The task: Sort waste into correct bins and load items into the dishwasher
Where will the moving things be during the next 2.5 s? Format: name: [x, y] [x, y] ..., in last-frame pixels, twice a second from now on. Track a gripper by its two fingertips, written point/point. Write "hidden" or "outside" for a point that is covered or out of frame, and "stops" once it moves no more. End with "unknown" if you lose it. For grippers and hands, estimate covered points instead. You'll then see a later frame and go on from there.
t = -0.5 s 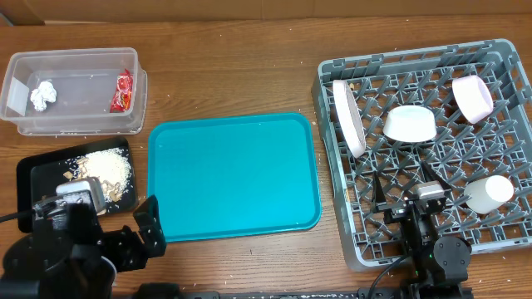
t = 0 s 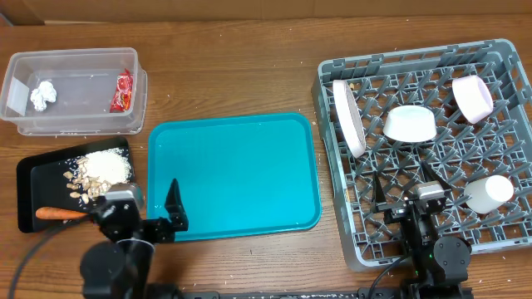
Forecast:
robot's left gripper: [123, 186]/[173, 181] [135, 171]/[181, 168] [140, 178]/[183, 173] stops

